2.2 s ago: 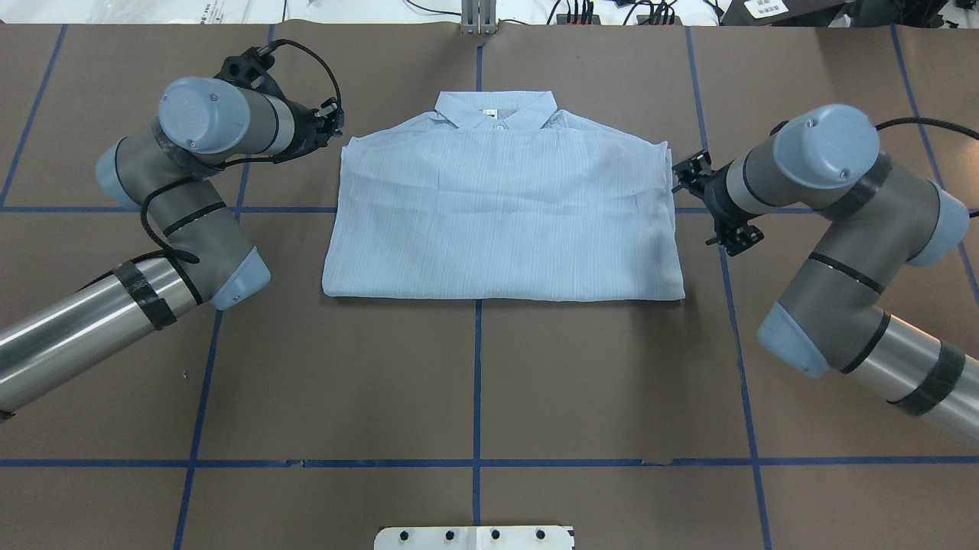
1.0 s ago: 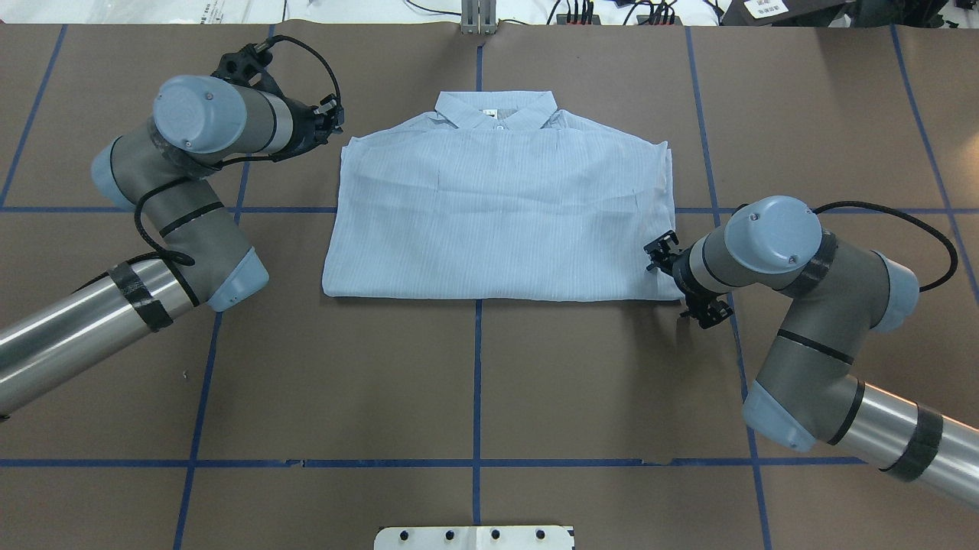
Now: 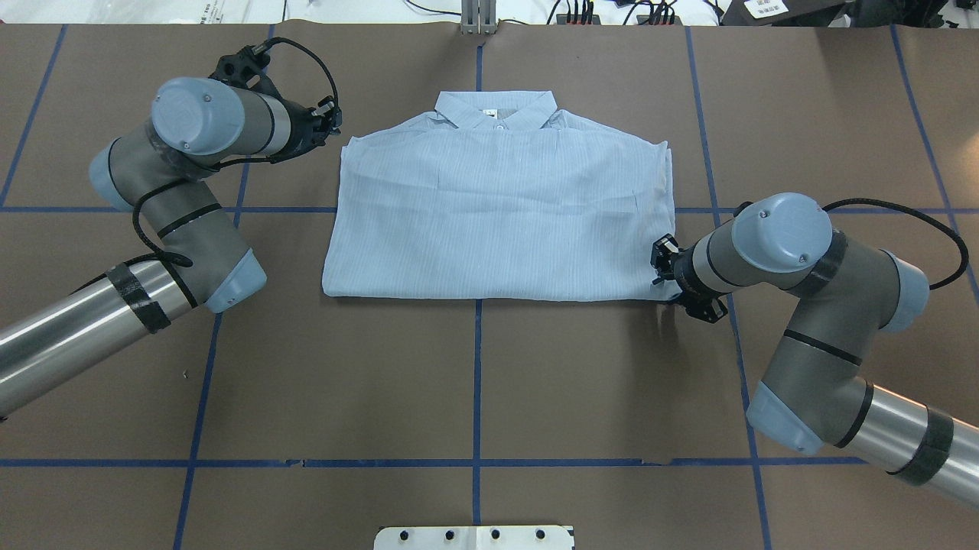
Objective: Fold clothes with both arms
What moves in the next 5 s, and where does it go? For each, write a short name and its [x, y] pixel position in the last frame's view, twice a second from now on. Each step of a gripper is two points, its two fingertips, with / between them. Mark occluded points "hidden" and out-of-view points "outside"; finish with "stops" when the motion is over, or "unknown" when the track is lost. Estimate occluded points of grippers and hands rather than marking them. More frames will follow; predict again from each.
light blue shirt: [503, 206] [504, 207] [510, 209] [578, 300] [589, 333] [590, 336] [590, 336] [590, 336] [590, 336] [575, 322] [539, 291]
robot's left gripper: [323, 140]/[337, 130] [321, 141]/[335, 131] [323, 140]/[337, 130] [326, 157]/[341, 146] [361, 233]/[377, 219] [379, 300]/[400, 283] [385, 324]/[408, 308] [388, 325]/[409, 310] [386, 319]/[400, 309] [378, 246]/[378, 246] [399, 129]/[399, 129]
robot's right gripper: [658, 279]/[674, 301] [669, 287]/[669, 287] [705, 316]/[705, 316] [719, 463]/[720, 464] outside [695, 352]/[743, 406] [713, 225]/[758, 271] [719, 194]/[761, 240] stops

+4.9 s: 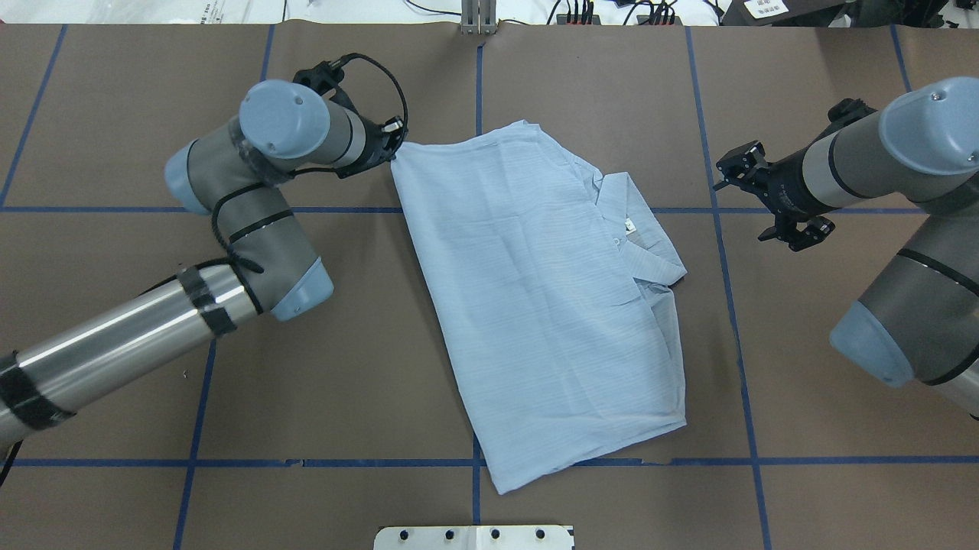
light blue shirt: [541, 295] [525, 271] [515, 258] [513, 257] [512, 257] [512, 257] [512, 257] [512, 256] [512, 255] [513, 260] [514, 265]
robot's left gripper: [395, 142]/[395, 142] [417, 105]/[417, 105] [405, 99]/[405, 99] [402, 91]/[421, 81] [377, 106]/[397, 95] [377, 105]/[398, 93] [377, 105]/[398, 93] [373, 108]/[394, 96] [366, 119]/[386, 107] [355, 201]/[374, 186] [369, 320]/[390, 302]
robot's right gripper: [719, 188]/[760, 233] [688, 187]/[730, 231] [634, 198]/[678, 239] [586, 260]/[633, 298] [564, 332]/[603, 377] [561, 373]/[592, 420] [563, 377]/[590, 421] [566, 384]/[579, 406] [571, 387]/[571, 388] [572, 400]/[573, 401] [570, 413]/[570, 414]

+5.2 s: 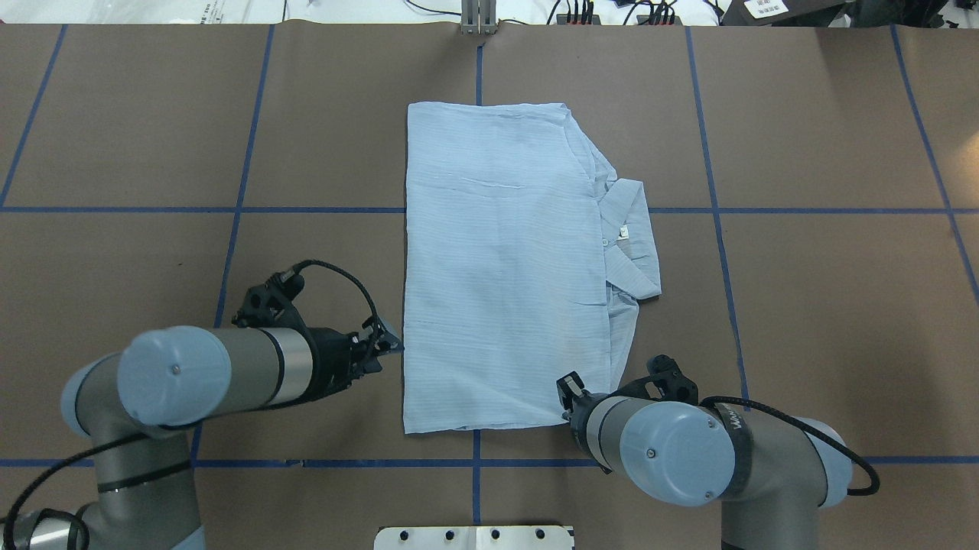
light blue shirt: [514, 267] [514, 267] [514, 267] [514, 268] [516, 268] [517, 269] [526, 290] [526, 279] [531, 262] [526, 248] [522, 236]
robot's left gripper: [379, 361]/[400, 344] [397, 423]/[420, 406] [403, 428]/[426, 411] [403, 428]/[426, 411] [410, 425]/[428, 412] [427, 417]/[428, 417] [434, 423]/[435, 423] [418, 343]/[418, 342] [426, 241]/[426, 241] [421, 172]/[421, 172] [407, 146]/[408, 146]
robot's right gripper: [571, 414]/[571, 415] [570, 414]/[571, 415] [570, 414]/[571, 415] [570, 414]/[571, 415] [569, 414]/[570, 415] [571, 414]/[571, 415] [600, 440]/[600, 441] [601, 348]/[602, 349] [578, 236]/[579, 236] [553, 176]/[554, 176] [545, 155]/[547, 157]

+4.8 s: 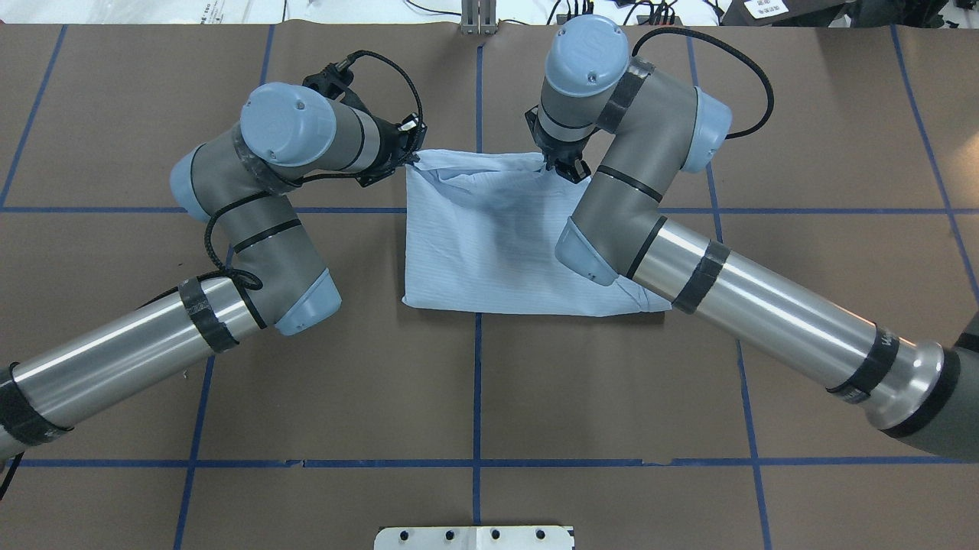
robot's left gripper: [414, 157]/[414, 157] [389, 142]/[406, 129] [364, 141]/[405, 111] [291, 142]/[338, 128] [131, 144]/[186, 151] outside outside outside outside outside outside
robot's right gripper: [550, 164]/[551, 165] [539, 138]/[554, 153] [566, 101]/[606, 133] [660, 100]/[710, 124] [798, 108]/[854, 122] [937, 181]/outside outside outside outside stops

